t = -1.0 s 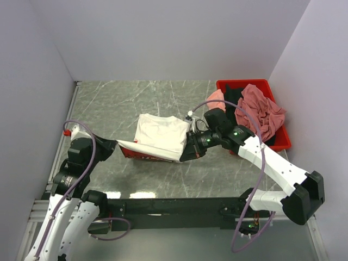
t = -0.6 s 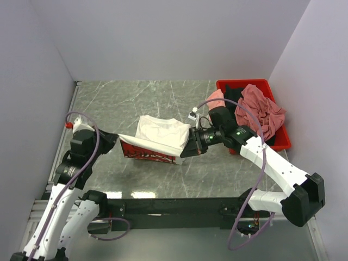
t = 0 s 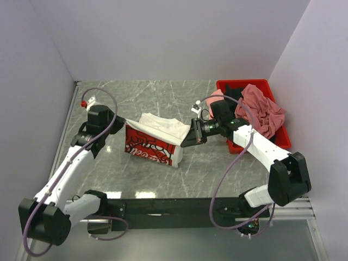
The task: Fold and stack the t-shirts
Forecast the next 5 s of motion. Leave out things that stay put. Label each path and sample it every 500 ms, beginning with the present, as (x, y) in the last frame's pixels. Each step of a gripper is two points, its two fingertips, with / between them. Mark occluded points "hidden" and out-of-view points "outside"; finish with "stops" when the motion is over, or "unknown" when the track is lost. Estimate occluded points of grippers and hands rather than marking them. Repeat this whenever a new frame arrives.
white t-shirt with red Coca-Cola print: (156, 140) (156, 136) (158, 132) (160, 133) (160, 134) (160, 134) (160, 134) (160, 133) (159, 134) (158, 136) (161, 136)
robot's left gripper: (123, 119)/(123, 119) (129, 108)/(129, 108) (136, 105)/(136, 105) (141, 108)/(141, 108) (134, 109)/(148, 101) (137, 122)/(151, 115) (137, 139)/(151, 131) (137, 137)/(150, 130) (137, 120)/(152, 112) (143, 123)/(157, 116) (141, 121)/(155, 114)
robot's right gripper: (181, 145)/(181, 145) (183, 131)/(183, 131) (185, 125)/(185, 125) (187, 125)/(188, 125) (185, 116)/(193, 122) (161, 127)/(170, 130) (172, 128)/(182, 132) (177, 126)/(187, 131) (168, 131)/(179, 133) (163, 151)/(174, 152) (169, 149)/(180, 151)

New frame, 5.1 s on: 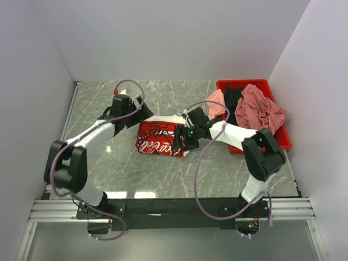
white t-shirt with red Coca-Cola print: (163, 136) (164, 135) (164, 135) (164, 134) (164, 133) (156, 108) (156, 95) stops
robot's left gripper: (138, 121)/(153, 114) (134, 138)/(146, 132) (141, 139)/(144, 137) (143, 137)/(144, 137) (144, 135)/(145, 134) (141, 108)/(142, 108) (139, 100)/(140, 99) (139, 97)/(141, 95) (131, 94)/(144, 87) (111, 88)/(126, 80) (108, 141)/(121, 130)
robot's right gripper: (172, 148)/(183, 149) (181, 146)/(194, 145) (185, 146)/(198, 146) (187, 143)/(200, 145) (185, 139)/(187, 139) (171, 109)/(171, 109) (173, 94)/(173, 94) (173, 93)/(173, 93) (173, 90)/(182, 95) (182, 80)/(196, 83) (201, 136)/(215, 138)

